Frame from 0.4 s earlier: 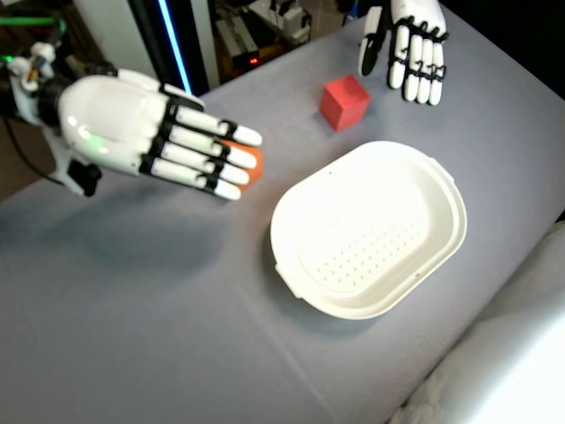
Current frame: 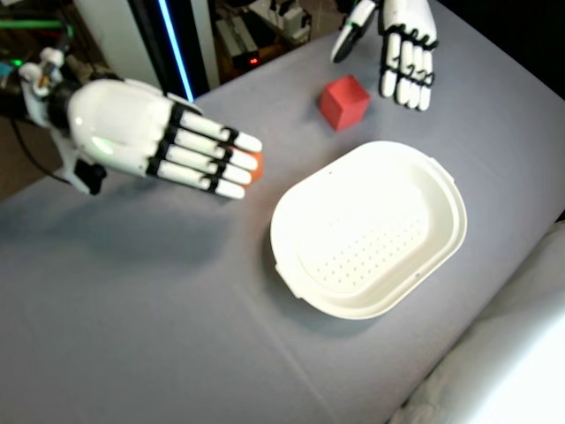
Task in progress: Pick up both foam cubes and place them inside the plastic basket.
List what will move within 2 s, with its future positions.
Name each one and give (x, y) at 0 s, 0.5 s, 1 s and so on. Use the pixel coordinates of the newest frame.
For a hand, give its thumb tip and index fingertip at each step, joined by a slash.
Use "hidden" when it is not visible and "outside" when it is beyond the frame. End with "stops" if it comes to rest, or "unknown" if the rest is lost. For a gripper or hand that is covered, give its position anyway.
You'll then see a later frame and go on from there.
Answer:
orange foam cube: (238, 160) (238, 160) (234, 148) (289, 183) (344, 218)
red foam cube: (344, 102) (344, 102) (350, 96) (363, 131) (376, 165)
left robot hand: (202, 114)/(260, 147) (214, 138)/(274, 174) (216, 145)/(256, 169) (254, 145)/(303, 185) (292, 145)/(351, 202)
right robot hand: (335, 61)/(386, 95) (318, 85)/(354, 129) (335, 80)/(344, 120) (345, 100)/(382, 144) (354, 120)/(419, 168)

